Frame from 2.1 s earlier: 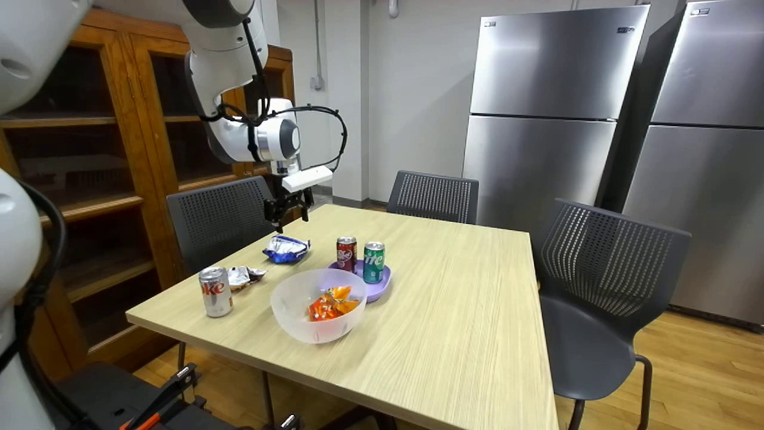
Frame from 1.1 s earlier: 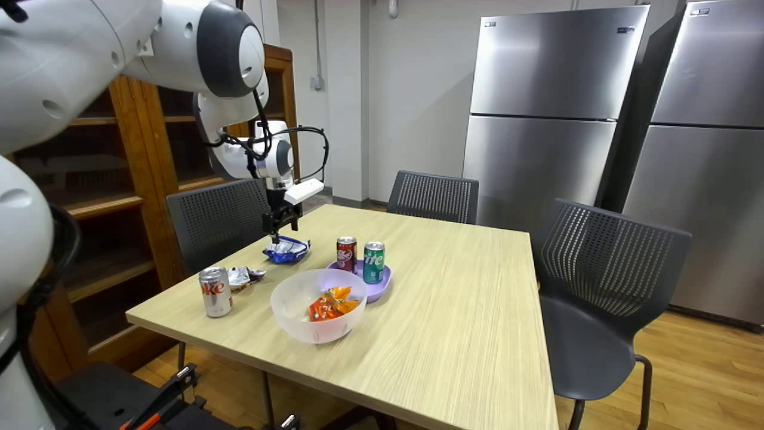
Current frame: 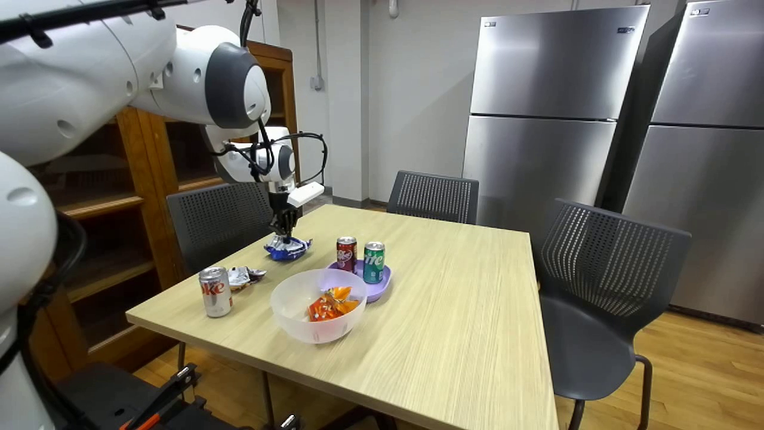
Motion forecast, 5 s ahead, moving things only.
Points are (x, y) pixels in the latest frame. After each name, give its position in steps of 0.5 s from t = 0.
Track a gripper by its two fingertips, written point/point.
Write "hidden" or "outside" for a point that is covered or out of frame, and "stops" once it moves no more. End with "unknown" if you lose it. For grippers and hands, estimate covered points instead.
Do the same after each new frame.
blue and white snack bag: (286, 248) (288, 240) (289, 222) (284, 216) (282, 216) (282, 221) (291, 232) (301, 245) (308, 262) (315, 275) (319, 280)
gripper: (289, 241)/(288, 242) (289, 233)/(289, 233) (290, 215)/(290, 216) (285, 207)/(285, 207) (282, 207)/(282, 207) (284, 212)/(283, 212) (292, 223)/(292, 223) (305, 237)/(305, 237) (312, 252)/(312, 253) (317, 267)/(316, 268) (324, 271)/(323, 272)

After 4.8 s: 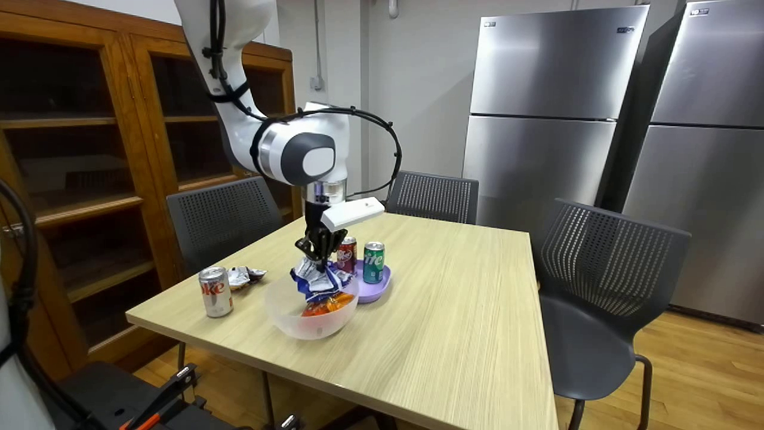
gripper: (322, 270)/(321, 270) (325, 271)/(321, 273) (325, 256)/(305, 266) (311, 229)/(282, 246) (271, 217)/(242, 234) (238, 217)/(209, 234) (223, 223)/(197, 239) (225, 240)/(201, 256) (224, 255)/(200, 270) (222, 265)/(198, 279) (221, 276)/(202, 286)

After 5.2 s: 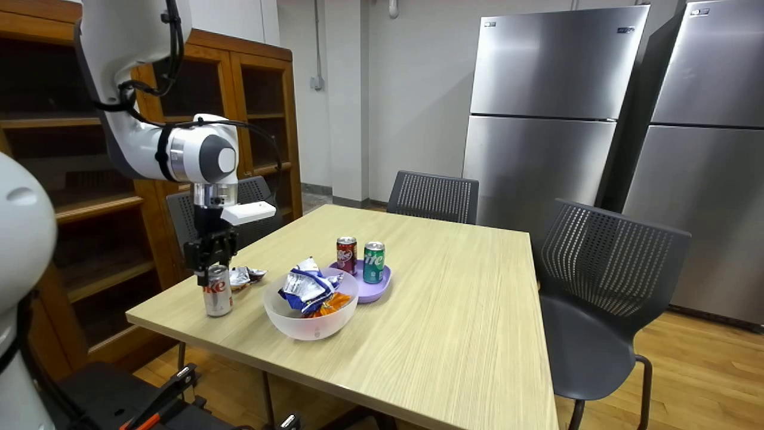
silver Diet Coke can: (217, 291) (224, 274) (239, 246) (268, 229) (297, 225) (314, 230) (328, 235) (334, 240) (340, 245) (344, 249) (332, 269)
gripper: (223, 274)/(206, 284) (230, 258)/(212, 268) (243, 231)/(226, 240) (273, 215)/(256, 223) (303, 212)/(285, 219) (321, 217)/(302, 224) (336, 222)/(316, 228) (346, 227)/(325, 232) (349, 232)/(328, 236) (355, 233)/(334, 238) (362, 235)/(340, 239)

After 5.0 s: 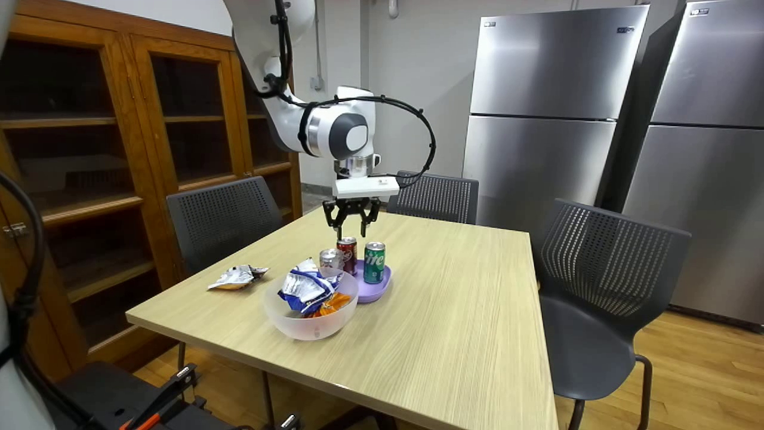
gripper: (362, 235)/(340, 239) (357, 228)/(333, 233) (339, 214)/(311, 222) (306, 211)/(281, 221) (283, 216)/(260, 227) (266, 229)/(244, 241) (253, 242)/(232, 254) (249, 252)/(227, 264) (250, 257)/(228, 270) (244, 268)/(235, 274) (240, 266)/(240, 266)

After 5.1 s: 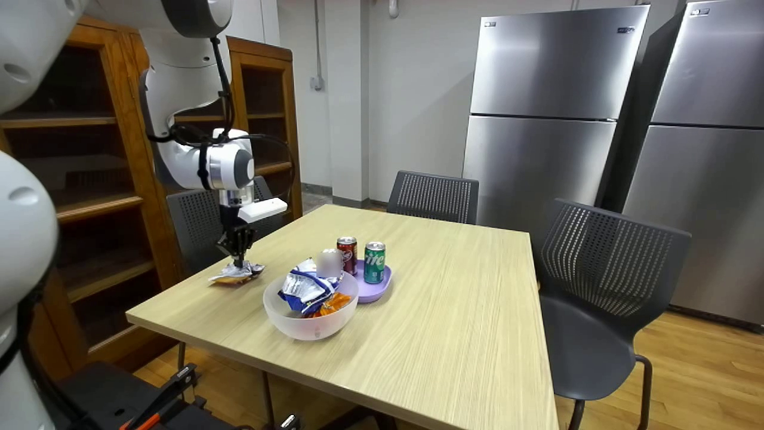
silver and brown snack bag: (236, 274) (239, 252) (246, 240) (260, 241) (278, 245) (292, 256) (307, 268) (316, 275) (319, 279) stops
gripper: (240, 265)/(240, 265) (243, 243)/(243, 244) (246, 225)/(246, 225) (258, 227)/(258, 227) (281, 237)/(281, 237) (303, 251)/(302, 251) (317, 261)/(317, 261) (321, 270)/(321, 270) (325, 273)/(324, 273) stops

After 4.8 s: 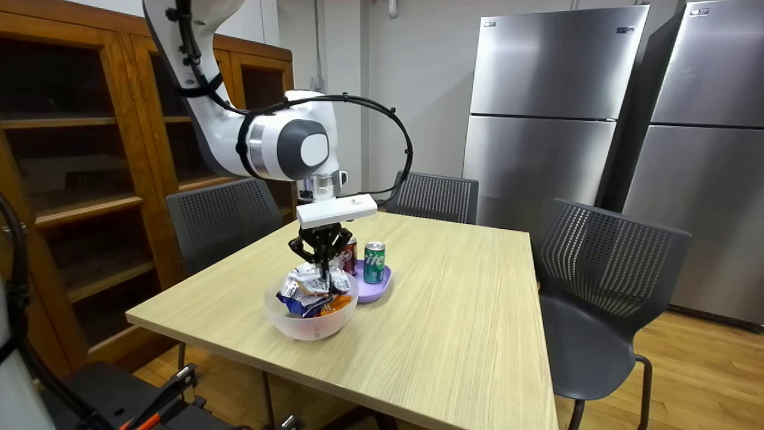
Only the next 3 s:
gripper: (325, 275)/(324, 275) (335, 268)/(313, 276) (343, 253)/(306, 266) (344, 237)/(308, 251) stops

